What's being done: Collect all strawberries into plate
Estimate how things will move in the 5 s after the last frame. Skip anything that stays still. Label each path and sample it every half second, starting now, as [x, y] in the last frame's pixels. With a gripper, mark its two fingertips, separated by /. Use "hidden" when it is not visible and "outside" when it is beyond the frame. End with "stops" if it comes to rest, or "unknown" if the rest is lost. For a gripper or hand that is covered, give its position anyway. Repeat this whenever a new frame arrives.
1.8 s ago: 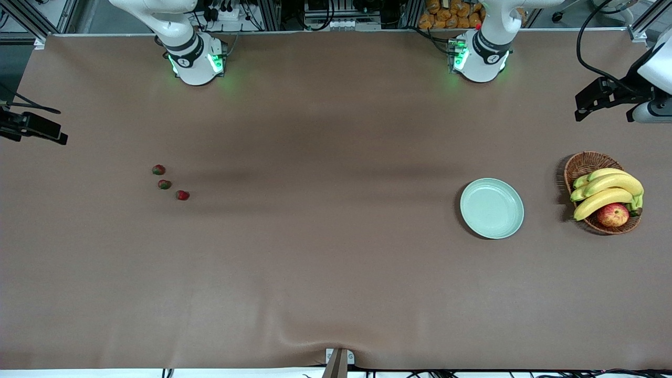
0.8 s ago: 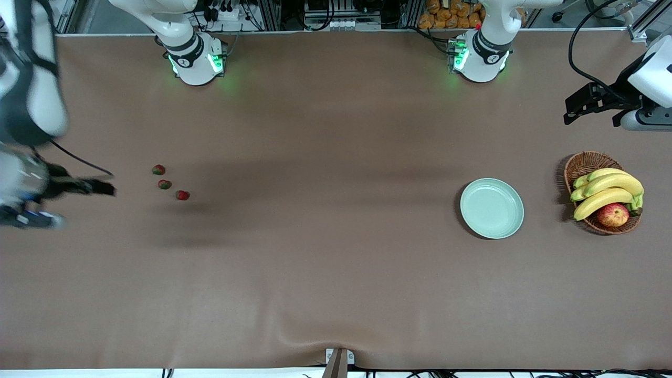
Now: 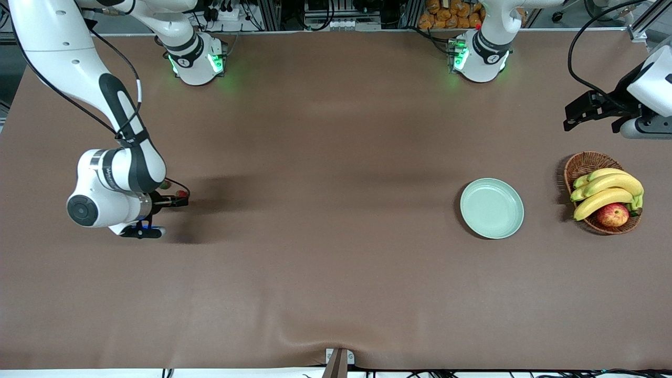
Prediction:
red strawberry: [182, 195] hidden hidden hidden hidden [374, 194] [374, 196] [374, 196] [374, 196] hidden hidden
robot's left gripper: [564, 129]/[608, 130] [563, 131]/[607, 132] [571, 132]/[614, 131] [578, 131]/[622, 130] [558, 140]/[600, 141] [505, 169]/[542, 172] [476, 182]/[509, 186] [439, 194]/[469, 191] [392, 207]/[416, 195] [373, 209]/[393, 195] [366, 205]/[384, 193]
robot's right gripper: [160, 198]/[186, 199] [167, 195]/[191, 196] [181, 193]/[191, 193] [224, 210]/[233, 210] [317, 196]/[326, 197] [368, 190]/[376, 191] [361, 200]/[377, 203] [291, 216]/[306, 227] [206, 203]/[223, 210] [146, 194]/[171, 198] [146, 187]/[171, 190]

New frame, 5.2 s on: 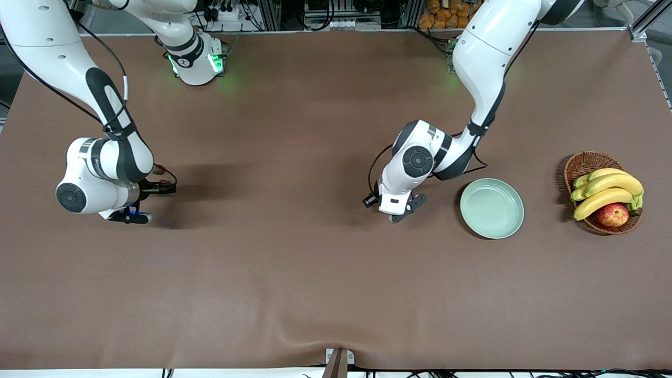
dark strawberry with green leaves: [164, 185] hidden hidden hidden hidden hidden [368, 202] [368, 202] hidden hidden hidden
robot's left gripper: [368, 204]/[381, 194] [371, 203]/[378, 197] [376, 209]/[382, 204] [422, 213]/[429, 208] [485, 213]/[493, 210] [499, 216]/[508, 214] [477, 216]/[503, 207] [409, 202]/[434, 188] [361, 207]/[385, 193] [353, 207]/[373, 196] [360, 208]/[374, 202]
robot's right gripper: [149, 184]/[173, 186] [158, 182]/[173, 183] [160, 189]/[168, 189] [212, 210]/[221, 211] [317, 198]/[325, 202] [361, 201]/[368, 206] [363, 196]/[377, 207] [308, 212]/[324, 231] [213, 205]/[239, 218] [154, 199]/[180, 202] [142, 184]/[169, 185]

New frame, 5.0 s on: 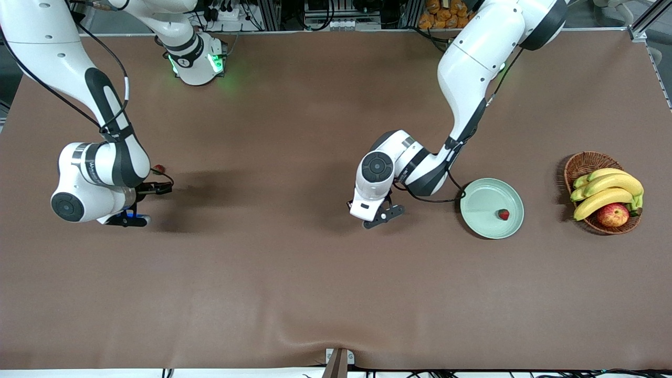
red strawberry with green leaves: [159, 170] [159, 170] [159, 172] [159, 173] [213, 192] [289, 201] [362, 204] [362, 212] [351, 220] stops
robot's left gripper: [361, 208]/[374, 202] [365, 209]/[373, 206] [412, 219]/[422, 216] [472, 218]/[483, 217] [492, 216]/[502, 216] [484, 218]/[496, 219] [463, 222]/[491, 220] [415, 216]/[441, 209] [382, 216]/[407, 206] [354, 224]/[377, 214] [348, 226]/[366, 219]
robot's right gripper: [142, 183]/[169, 185] [143, 172]/[167, 174] [149, 170]/[164, 172] [153, 171]/[161, 172] [197, 198]/[204, 200] [306, 200]/[311, 203] [359, 202]/[363, 207] [362, 199]/[370, 208] [331, 221]/[339, 238] [291, 222]/[299, 240] [214, 213]/[229, 228]

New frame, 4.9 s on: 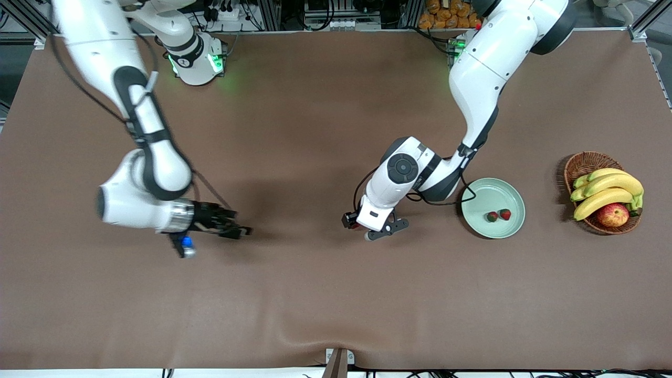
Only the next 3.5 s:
red strawberry with green leaves: [354, 224] hidden hidden [378, 237] hidden hidden hidden [480, 190]
robot's left gripper: [349, 226]/[368, 219] [350, 225]/[366, 221] [353, 226]/[362, 223] [392, 237]/[402, 235] [450, 208]/[461, 209] [479, 203]/[491, 204] [490, 201]/[524, 202] [531, 173]/[574, 170]
robot's right gripper: [236, 215]/[249, 230] [160, 210]/[183, 221] [116, 203]/[146, 210] [94, 185]/[126, 191] [73, 170]/[107, 174] [40, 157]/[77, 159] [32, 156]/[72, 158] [36, 151]/[76, 153]

